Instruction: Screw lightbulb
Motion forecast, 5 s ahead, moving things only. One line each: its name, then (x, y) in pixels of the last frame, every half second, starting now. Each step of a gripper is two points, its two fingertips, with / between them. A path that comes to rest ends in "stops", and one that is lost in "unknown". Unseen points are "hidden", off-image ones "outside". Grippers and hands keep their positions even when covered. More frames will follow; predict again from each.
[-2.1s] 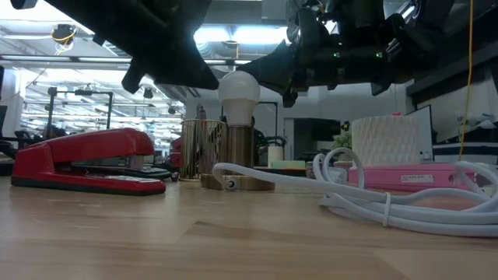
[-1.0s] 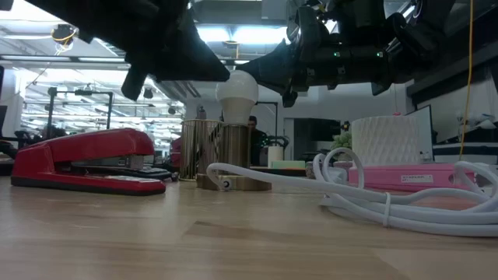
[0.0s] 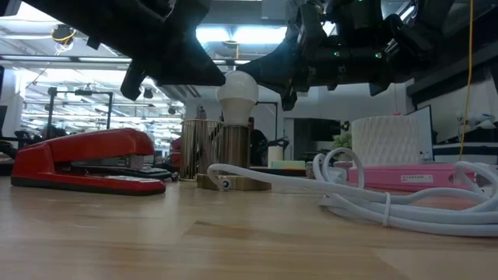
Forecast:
white light bulb: (237, 96) (231, 96) (230, 99) (230, 99) (230, 99) (230, 99) (228, 97) (226, 95) stops
brass lamp base with socket: (234, 163) (227, 163) (226, 163) (226, 163) (226, 163) (226, 163) (225, 163) stops
coiled white power cord: (395, 198) (394, 198) (393, 198) (393, 198) (393, 198) (393, 198) (383, 197) (373, 197) stops
robot's left gripper: (226, 83)/(226, 83) (216, 89)/(216, 89) (213, 76)/(213, 76) (201, 58)/(201, 58) (215, 74)/(215, 74) (219, 82)/(220, 82) (210, 84)/(210, 84) (204, 87)/(205, 87) (202, 94)/(203, 94) (195, 81)/(195, 81) (190, 67)/(190, 67)
robot's right gripper: (238, 76)/(238, 76) (241, 76)/(241, 76) (241, 79)/(241, 79) (240, 45)/(240, 46) (240, 91)/(240, 91) (240, 95)/(240, 95) (241, 96)/(241, 96) (244, 93)/(244, 93) (246, 89)/(246, 89) (248, 66)/(248, 66) (254, 40)/(254, 40)

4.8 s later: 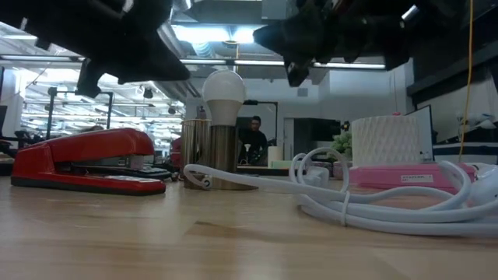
robot's left gripper: (188, 73)/(189, 73) (198, 75)/(199, 75) (205, 63)/(205, 63) (210, 65)/(210, 65) (214, 71)/(215, 71) (214, 71)/(215, 71) (216, 75)/(216, 75) (220, 71)/(220, 70) (228, 73)/(229, 72) (229, 78)/(230, 78) (230, 78)/(230, 77)
robot's right gripper: (256, 36)/(256, 37) (255, 58)/(255, 59) (256, 63)/(256, 63) (256, 63)/(256, 63) (256, 63)/(256, 63) (255, 66)/(255, 66) (255, 68)/(255, 68) (256, 70)/(256, 71) (250, 80)/(250, 80) (249, 81)/(249, 81) (250, 87)/(250, 88)

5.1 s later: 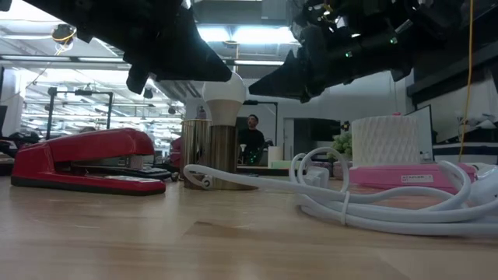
robot's left gripper: (230, 78)/(230, 77) (229, 77)/(230, 77) (229, 77)/(230, 77) (229, 77)/(230, 77) (230, 77)/(230, 77) (230, 77)/(230, 77) (230, 78)/(231, 78) (221, 43)/(221, 43) (220, 76)/(220, 76) (215, 90)/(215, 90) (200, 76)/(200, 76)
robot's right gripper: (251, 90)/(251, 90) (251, 91)/(251, 91) (251, 91)/(251, 91) (251, 91)/(251, 91) (251, 91)/(251, 91) (251, 91)/(251, 91) (251, 91)/(251, 91) (250, 93)/(250, 93) (244, 83)/(244, 83) (244, 91)/(244, 92) (245, 65)/(245, 65)

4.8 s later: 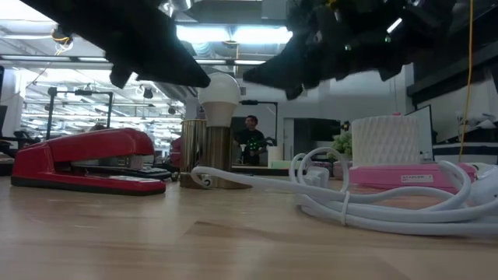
coiled white power cord: (374, 198) (374, 198) (373, 198) (366, 198) (363, 198) stops
robot's left gripper: (208, 83)/(208, 83) (206, 83)/(206, 83) (206, 99)/(206, 99) (194, 110)/(194, 110) (189, 92)/(189, 92) (205, 79)/(205, 79) (199, 88)/(199, 88) (189, 98)/(189, 98) (181, 68)/(181, 68) (178, 66)/(178, 66) (195, 74)/(195, 74)
robot's right gripper: (245, 78)/(245, 79) (236, 85)/(237, 85) (236, 89)/(236, 89) (237, 75)/(237, 75) (243, 33)/(243, 34) (236, 91)/(236, 91) (235, 85)/(235, 85) (238, 63)/(238, 63) (247, 8)/(247, 8) (248, 45)/(248, 45) (238, 89)/(238, 89)

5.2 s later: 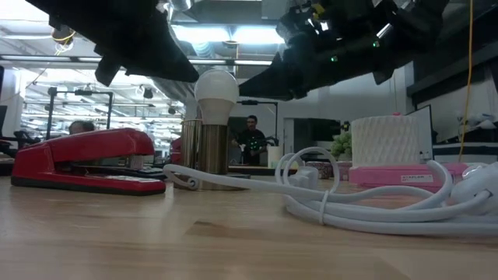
coiled white power cord: (362, 198) (361, 198) (361, 198) (361, 199) (360, 199) (360, 199) (360, 199) (360, 200) (347, 200) (320, 199) (310, 199)
robot's left gripper: (198, 77)/(198, 77) (197, 87)/(197, 87) (195, 74)/(195, 74) (200, 49)/(200, 49) (201, 86)/(201, 86) (199, 92)/(199, 92) (194, 45)/(194, 45) (204, 82)/(204, 82) (205, 87)/(205, 87) (200, 89)/(200, 89) (194, 65)/(194, 65)
robot's right gripper: (237, 91)/(237, 91) (237, 86)/(237, 86) (240, 34)/(240, 35) (241, 54)/(241, 54) (236, 78)/(236, 78) (237, 60)/(237, 61) (243, 19)/(243, 19) (237, 82)/(237, 82) (238, 82)/(238, 82) (241, 78)/(240, 78) (236, 11)/(236, 12)

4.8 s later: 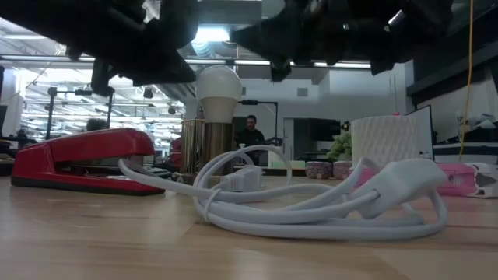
white light bulb: (219, 93) (219, 93) (219, 93) (219, 93) (219, 94) (232, 94) (236, 94) (234, 95) (229, 97) (227, 97) (225, 96)
brass lamp base with socket: (217, 163) (217, 163) (217, 163) (217, 163) (218, 163) (231, 163) (234, 163) (232, 163) (227, 163) (224, 163) (222, 163)
coiled white power cord: (310, 199) (310, 199) (310, 199) (310, 199) (310, 199) (322, 202) (325, 203) (325, 203) (330, 204) (342, 205) (349, 206)
robot's left gripper: (195, 76)/(195, 76) (191, 54)/(191, 54) (197, 63)/(197, 63) (206, 81)/(206, 81) (209, 90)/(209, 90) (204, 84)/(204, 84) (198, 71)/(198, 71) (213, 95)/(213, 95) (210, 94)/(210, 94) (211, 79)/(211, 79) (219, 50)/(219, 50)
robot's right gripper: (233, 38)/(233, 39) outside (240, 33)/(240, 34) (241, 67)/(241, 67) (241, 81)/(241, 81) (242, 91)/(242, 91) (248, 29)/(248, 29) (256, 58)/(256, 58) (250, 88)/(250, 88) (248, 82)/(249, 82) (252, 22)/(252, 23)

